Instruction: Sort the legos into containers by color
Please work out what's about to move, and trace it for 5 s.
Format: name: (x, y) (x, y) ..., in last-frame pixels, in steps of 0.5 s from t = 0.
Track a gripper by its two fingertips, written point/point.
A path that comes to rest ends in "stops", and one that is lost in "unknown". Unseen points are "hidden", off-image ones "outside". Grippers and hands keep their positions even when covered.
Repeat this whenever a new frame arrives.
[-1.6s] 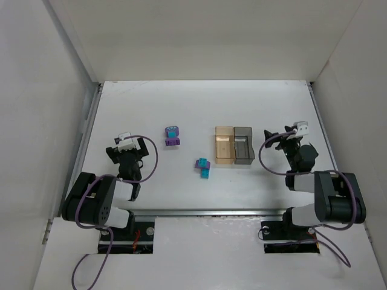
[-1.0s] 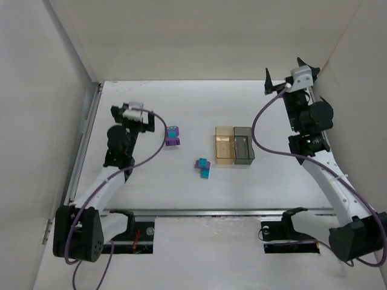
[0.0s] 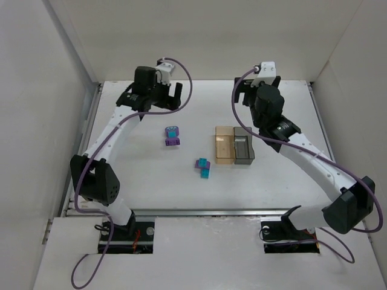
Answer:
small purple lego: (172, 130) (172, 130) (172, 130) hidden hidden (197, 123) (203, 124) (209, 124) (213, 122) (231, 122) (226, 148)
robot's left gripper: (159, 95)/(179, 102) (153, 101)/(176, 101) (167, 137)/(186, 140) (169, 135)/(179, 136) (173, 135)/(179, 136) (184, 119)/(189, 124) (198, 123)/(200, 131) (200, 121)/(203, 129) (197, 125)/(200, 133) (192, 133)/(195, 140) (191, 134)/(195, 140)
robot's right gripper: (237, 84)/(262, 83) (233, 91)/(258, 90) (225, 105)/(247, 104) (222, 108)/(244, 106) (219, 110)/(241, 108) (236, 94)/(260, 89) (211, 121)/(222, 111) (203, 126)/(209, 121) (214, 121)/(219, 120) (229, 130)/(236, 130) (222, 138)/(239, 138)

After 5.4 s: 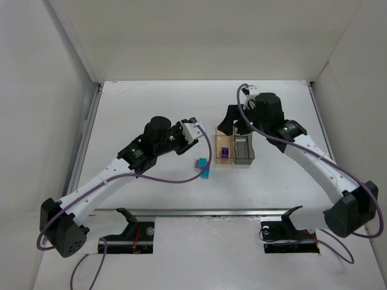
rounded teal printed lego: hidden hidden hidden hidden hidden hidden (190, 131) hidden hidden hidden (197, 136)
robot's left gripper: (192, 133)/(195, 140) (196, 132)/(199, 139) (199, 133)/(201, 140) (198, 131)/(200, 138) (196, 130)/(199, 137) (195, 124)/(203, 150) (183, 120)/(194, 145) (185, 122)/(194, 146) (185, 123)/(194, 142) (187, 126)/(193, 141) (182, 138)/(188, 153)
robot's right gripper: (218, 127)/(233, 125) (200, 135)/(209, 129) (195, 135)/(204, 130) (190, 135)/(198, 131) (189, 135)/(194, 132) (187, 135)/(193, 133) (191, 131)/(196, 129) (191, 131)/(197, 129) (191, 131)/(197, 129) (191, 130)/(196, 128) (223, 117)/(223, 117)

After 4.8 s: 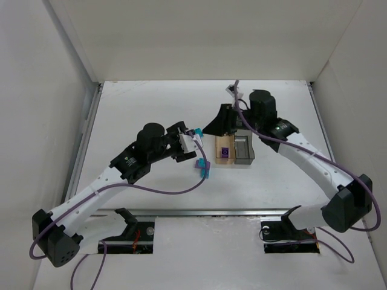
rounded teal printed lego: (198, 133) (196, 140) (202, 147) (207, 152) (209, 147) (210, 143) (220, 131) (235, 125) (244, 137) (243, 144) (244, 144)
rectangular purple lego: hidden hidden (197, 155) (198, 157) (200, 154) (201, 150) (199, 149) (197, 148) (196, 147) hidden hidden
robot's left gripper: (188, 130)/(194, 146) (182, 140)/(187, 154) (196, 140)/(199, 158) (202, 148)/(202, 164) (203, 144)/(203, 160) (205, 139)/(205, 156) (204, 136)/(206, 153) (197, 141)/(200, 157) (194, 138)/(198, 153) (201, 133)/(206, 147) (221, 131)/(226, 144)
robot's right gripper: (203, 129)/(208, 128) (219, 123)/(228, 121) (212, 143)/(220, 125) (210, 150)/(213, 127) (219, 155)/(222, 131) (209, 151)/(211, 129) (206, 145)/(207, 135) (231, 122)/(237, 115) (244, 132)/(252, 132) (239, 133)/(257, 132) (248, 123)/(268, 124)

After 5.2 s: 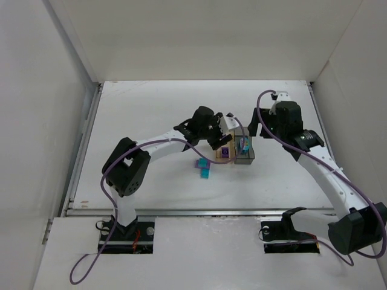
teal lego brick: (205, 173) (205, 173) (205, 173) (205, 173) (207, 170) (207, 162) (215, 128) (216, 122) (214, 119) (218, 118) (234, 138)
wide rounded purple lego: (203, 165) (203, 165) (203, 165) (203, 164) (205, 162) (205, 155) (211, 123) (212, 118) (210, 117) (209, 118) (206, 121)
small square teal lego: (203, 162) (203, 162) (203, 162) (203, 162) hidden hidden (206, 124) (207, 120) (204, 120) (204, 121) (200, 124)
robot's left gripper: (222, 130)/(227, 142) (224, 127)/(229, 146) (211, 133)/(210, 154) (205, 154)/(201, 172) (205, 159)/(204, 163) (201, 150)/(201, 156) (205, 121)/(208, 128) (203, 116)/(207, 122) (201, 117)/(204, 124) (200, 117)/(204, 124) (198, 121)/(202, 127)
robot's right gripper: (249, 127)/(269, 127) (249, 127)/(269, 127) (250, 130)/(270, 130) (249, 132)/(268, 132) (250, 136)/(269, 136) (249, 137)/(268, 136) (230, 123)/(246, 112) (210, 132)/(223, 122) (211, 129)/(214, 127) (216, 127)/(220, 126) (236, 146)/(241, 146)

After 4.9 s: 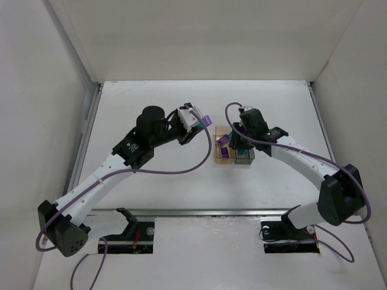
teal lego brick: (232, 135) (243, 153) stops
wide rounded purple lego: (206, 121) (206, 121) (208, 123) (214, 128) (214, 128) (220, 138) (225, 143) stops
small square teal lego: (200, 124) (200, 124) (202, 126) (208, 129) (208, 128) (206, 128) (205, 129) hidden hidden hidden (239, 147)
robot's left gripper: (198, 121)/(202, 127) (198, 121)/(202, 127) (200, 123)/(204, 129) (206, 127)/(208, 134) (206, 126)/(209, 133) (204, 124)/(207, 132) (202, 126)/(205, 133) (221, 131)/(223, 138) (242, 135)/(243, 140) (242, 135)/(247, 152) (236, 122)/(243, 141)
robot's right gripper: (231, 145)/(236, 145) (234, 146)/(253, 147) (225, 125)/(241, 118) (210, 130)/(216, 124) (210, 129)/(211, 128) (220, 130)/(222, 129) (218, 139)/(234, 139) (246, 111)/(266, 113) (264, 120)/(286, 124) (265, 123)/(287, 127) (267, 122)/(290, 127)

